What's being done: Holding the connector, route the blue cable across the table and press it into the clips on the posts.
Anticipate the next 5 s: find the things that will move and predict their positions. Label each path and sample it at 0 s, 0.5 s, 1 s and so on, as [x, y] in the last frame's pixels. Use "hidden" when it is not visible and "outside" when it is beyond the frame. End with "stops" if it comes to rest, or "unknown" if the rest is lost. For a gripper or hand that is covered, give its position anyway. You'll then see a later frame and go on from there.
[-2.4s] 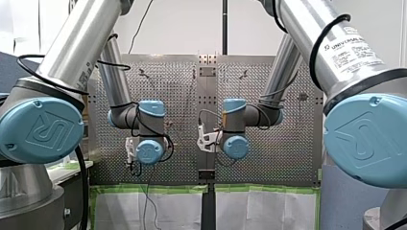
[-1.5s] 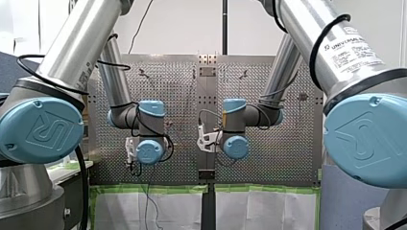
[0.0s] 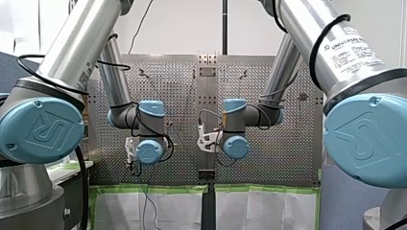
blue cable with connector: [149, 183] [148, 183] [148, 184] [148, 184] [145, 180] [134, 175] [128, 169] [133, 163] [123, 156] [125, 151] [132, 152]
robot's left gripper: [166, 139] [166, 139] [166, 143] [167, 143] [160, 132] [146, 119] [143, 100] [141, 87] [138, 68] [138, 63] [137, 68]
robot's right gripper: [218, 137] [218, 137] [218, 150] [221, 158] [208, 135] [198, 106] [191, 87] [186, 84] [184, 76] [182, 73] [178, 74]

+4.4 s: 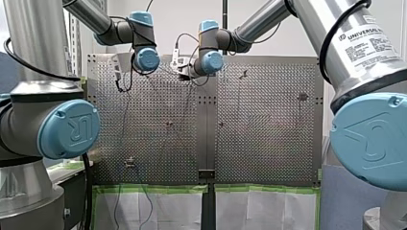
blue cable with connector: [122, 151] [135, 152] [123, 149] [120, 147] [118, 144] [112, 141] [114, 139] [116, 140] [121, 143] [129, 146] [131, 146]
robot's left gripper: [138, 60] [138, 68] [132, 68] [129, 68] [125, 73] [127, 75] [131, 78] [127, 82] [123, 85] [127, 87] [131, 77]
robot's right gripper: [182, 75] [180, 73] [173, 77] [173, 77] [175, 76] [178, 71] [181, 68] [180, 68] [178, 69] [178, 74] [179, 76]

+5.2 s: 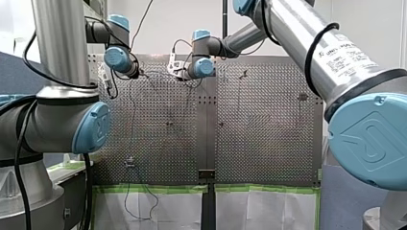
blue cable with connector: [130, 145] [130, 147] [130, 147] [129, 148] [128, 148] [125, 147] [126, 144] [125, 140] [122, 136] [123, 133] [126, 133]
robot's left gripper: [136, 70] [146, 64] [152, 70] [154, 73] [155, 75] [152, 80] [150, 91] [151, 108] [156, 117] [156, 122] [156, 129]
robot's right gripper: [179, 76] [179, 77] [181, 77] [181, 77] [181, 77] [180, 78] [182, 86] [183, 100] [184, 120] [190, 124] [193, 123]

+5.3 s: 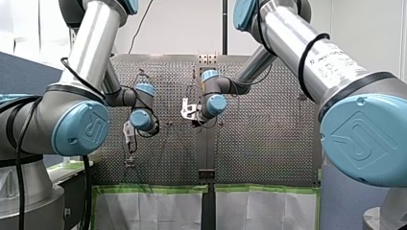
blue cable with connector: [127, 132] [127, 131] [128, 130] [128, 130] [129, 130] [132, 128] [138, 125] [144, 123] [146, 121] [147, 120] [148, 118]
robot's left gripper: [156, 127] [156, 122] [157, 123] [154, 126] [156, 126] [165, 114] [173, 116] [179, 118] [180, 120] [179, 120] [181, 110]
robot's right gripper: [194, 123] [196, 120] [199, 119] [199, 119] [199, 120] [199, 120] [203, 120] [204, 120] [204, 120] [204, 119] [205, 106]

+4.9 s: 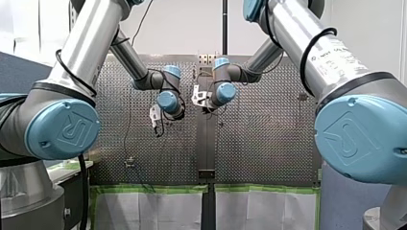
blue cable with connector: [148, 119] [153, 116] [156, 115] [156, 114] [156, 114] [156, 115] [156, 116] [153, 118] stops
robot's left gripper: [181, 113] [178, 100] [177, 81] [181, 71] [181, 74] [183, 77] [181, 77] [180, 79] [184, 77] [189, 60] [202, 59]
robot's right gripper: [204, 109] [207, 94] [211, 75] [213, 63] [214, 71] [218, 72] [224, 73] [225, 73] [227, 74] stops

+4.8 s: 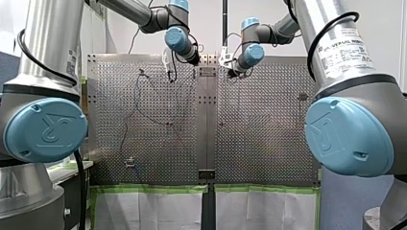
robot's left gripper: [196, 58] [210, 63] [211, 67] [212, 71] [209, 75] [208, 75] [208, 77] [209, 86] [207, 96] [207, 106] [207, 118]
robot's right gripper: [230, 74] [231, 73] [231, 73] [231, 74] [231, 74] [231, 74] [231, 75] [231, 78] [229, 90] [232, 102] [234, 112]

